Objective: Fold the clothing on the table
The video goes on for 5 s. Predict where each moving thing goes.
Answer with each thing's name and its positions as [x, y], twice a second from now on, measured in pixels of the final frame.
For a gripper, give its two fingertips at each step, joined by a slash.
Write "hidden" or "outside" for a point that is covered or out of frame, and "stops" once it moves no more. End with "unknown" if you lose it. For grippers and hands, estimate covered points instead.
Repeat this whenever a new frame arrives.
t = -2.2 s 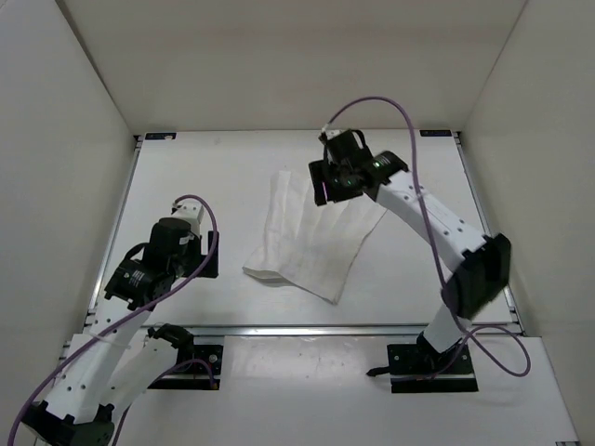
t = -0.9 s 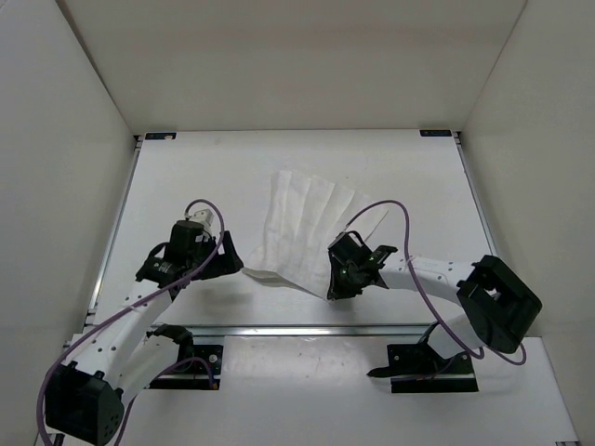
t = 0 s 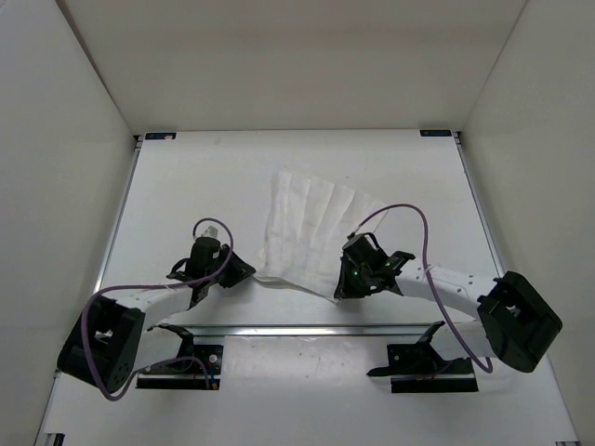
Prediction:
white pleated skirt: [313, 231] [303, 221] [285, 229] [286, 222] [292, 221] [292, 221] [292, 219] [296, 237] [299, 253] [302, 261] [304, 263]
robot's left gripper: [250, 272]/[254, 269] [244, 222]/[244, 222] [228, 155]/[228, 155] [226, 129]/[226, 129] [230, 279]/[248, 275] [239, 284]/[253, 280] [254, 276]/[255, 275] [246, 262]/[246, 262] [242, 294]/[242, 294] [242, 274]/[242, 274] [241, 278]/[241, 278]
robot's right gripper: [336, 295]/[337, 295] [342, 246]/[343, 246] [345, 168]/[345, 168] [338, 148]/[338, 148] [347, 268]/[360, 272] [350, 268]/[361, 272] [347, 266]/[347, 266] [355, 264]/[355, 264] [362, 299]/[362, 299] [363, 290]/[364, 290] [365, 295]/[365, 296]

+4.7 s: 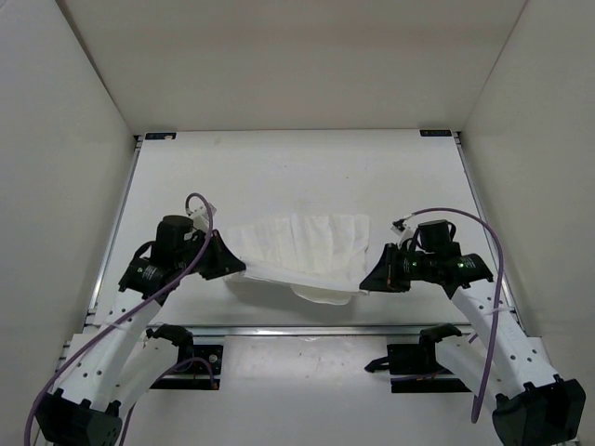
white pleated skirt: [302, 255] [305, 269] [302, 262] [301, 253] [301, 247] [304, 248] [305, 251] stops
robot's left gripper: [243, 266]/[243, 266] [241, 286]/[241, 286] [233, 255]/[233, 255] [227, 209]/[243, 196] [229, 253]/[246, 244] [246, 253]/[257, 246] [248, 250]/[258, 244] stops
robot's right gripper: [363, 286]/[363, 287] [367, 302]/[367, 302] [350, 258]/[350, 258] [357, 194]/[368, 203] [370, 252]/[370, 252] [350, 250]/[350, 250] [369, 274]/[369, 274] [353, 271]/[370, 278] [345, 270]/[362, 273] [355, 274]/[355, 274] [366, 286]/[368, 287]

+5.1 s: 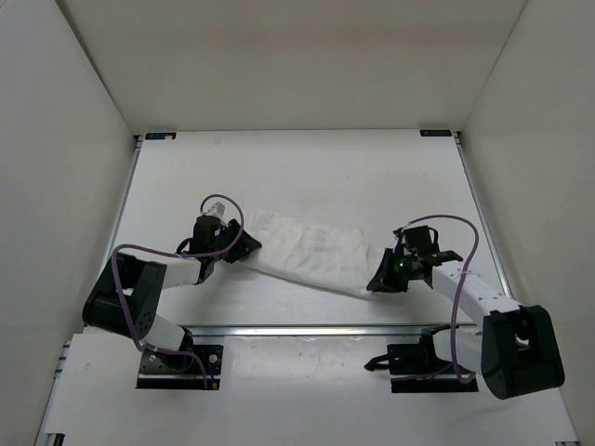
white pleated skirt: [307, 254] [305, 249] [302, 245] [300, 244] [300, 244] [300, 244] [300, 235] [291, 239] [286, 240] [287, 239] [286, 234]
robot's left gripper: [251, 249]/[261, 243] [241, 260]/[254, 254] [236, 233]/[254, 225] [226, 281]/[244, 271] [234, 278]/[237, 276] [237, 276]/[237, 276] [259, 265]/[259, 265] [259, 259]/[259, 259] [258, 260]/[258, 260] [250, 257]/[257, 253] [232, 250]/[240, 244]
robot's right gripper: [368, 287]/[368, 287] [363, 260]/[363, 260] [362, 229]/[380, 232] [369, 262]/[386, 268] [366, 262]/[381, 269] [367, 258]/[367, 258] [354, 216]/[354, 216] [286, 236]/[286, 236] [258, 247]/[258, 247] [254, 241]/[266, 237] [286, 231]/[286, 231]

